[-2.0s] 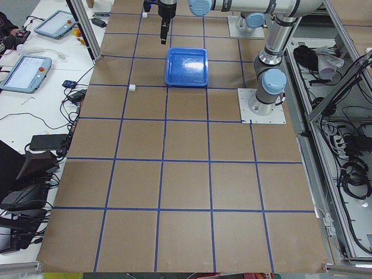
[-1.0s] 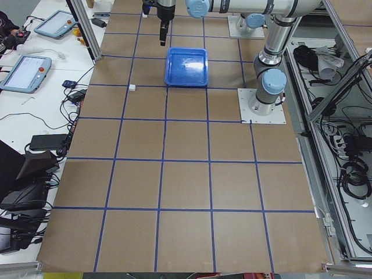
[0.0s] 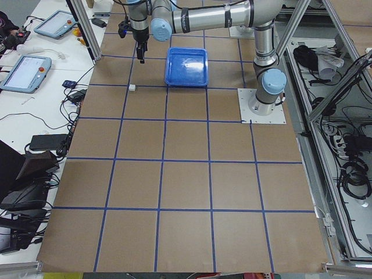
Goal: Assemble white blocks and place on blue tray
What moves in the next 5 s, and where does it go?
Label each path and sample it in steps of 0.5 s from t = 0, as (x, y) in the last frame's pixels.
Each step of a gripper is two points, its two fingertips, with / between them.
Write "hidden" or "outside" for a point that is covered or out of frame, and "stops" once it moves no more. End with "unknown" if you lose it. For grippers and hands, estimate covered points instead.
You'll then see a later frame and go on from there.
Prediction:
small white block: (132, 87) (132, 87) (132, 87) (132, 87) (133, 86) (134, 84) (136, 81) (158, 66) (171, 64) (180, 63) (182, 64)
robot's left gripper: (143, 64)/(145, 53) (137, 79)/(139, 68) (136, 91)/(138, 80) (132, 92)/(134, 82) (131, 93)/(132, 83) (131, 91)/(132, 87) (135, 84)/(136, 80) (156, 70)/(157, 66) (174, 64)/(175, 61) (181, 65)/(180, 62) (184, 67)/(184, 64)
robot's right gripper: outside outside outside outside outside outside (155, 1)/outside (151, 4)/(140, 2) (150, 8)/(139, 6) (152, 10)/(141, 9) (153, 11)/(142, 10)

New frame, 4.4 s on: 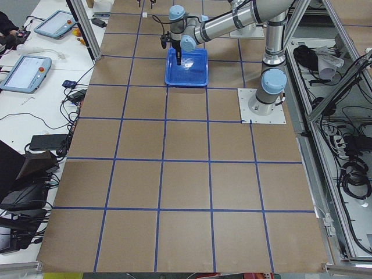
small white block: (180, 63) (182, 64) (184, 65) stops
robot's left gripper: (180, 66)/(180, 62) (184, 67)/(183, 63) (185, 68)/(185, 65) (185, 70)/(185, 66) (185, 71)/(185, 64) (181, 69)/(180, 60) (183, 72)/(183, 62) (184, 73)/(184, 66) (184, 71)/(184, 70) stops
robot's right gripper: (152, 10)/(141, 8) (153, 11)/(142, 10) (152, 13)/(142, 12) (152, 14)/(142, 13) (152, 15)/(142, 15) (150, 16)/(144, 16) (148, 13)/(143, 13) (149, 11)/(145, 12) (152, 18)/(148, 19) (157, 29)/(152, 29) (170, 40)/(165, 39)

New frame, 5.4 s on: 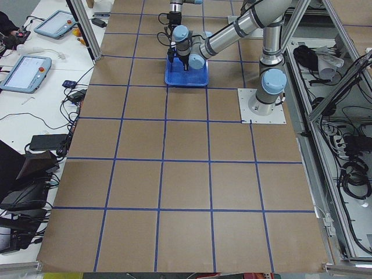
robot's right gripper: (176, 46)/(171, 45) (182, 52)/(177, 52) (185, 56)/(180, 55) (188, 58)/(183, 58) (189, 59)/(184, 59) (188, 62)/(183, 62) (188, 63)/(183, 63) (188, 63)/(183, 63) (191, 62)/(181, 62) (191, 62)/(180, 61) (191, 59)/(179, 58)

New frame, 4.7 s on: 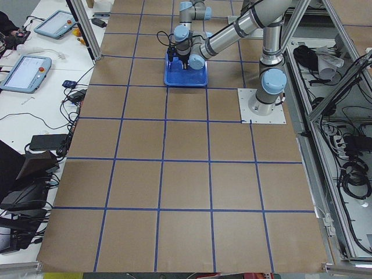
robot's right gripper: (191, 61)/(180, 61) (190, 57)/(178, 55) (185, 50)/(173, 46) (179, 40)/(170, 36) (173, 28)/(167, 24) (173, 15)/(169, 10) (177, 3)/outside outside outside stops

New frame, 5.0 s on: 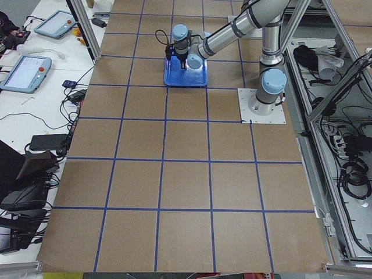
robot's left gripper: (184, 68)/(184, 68) (184, 68)/(184, 68) (184, 67)/(184, 67) (184, 67)/(184, 67) (184, 66)/(184, 66) (182, 65)/(182, 65) (177, 55)/(177, 55) (178, 42)/(178, 42) (179, 44)/(179, 39) (179, 45)/(180, 33) (178, 45)/(179, 33)

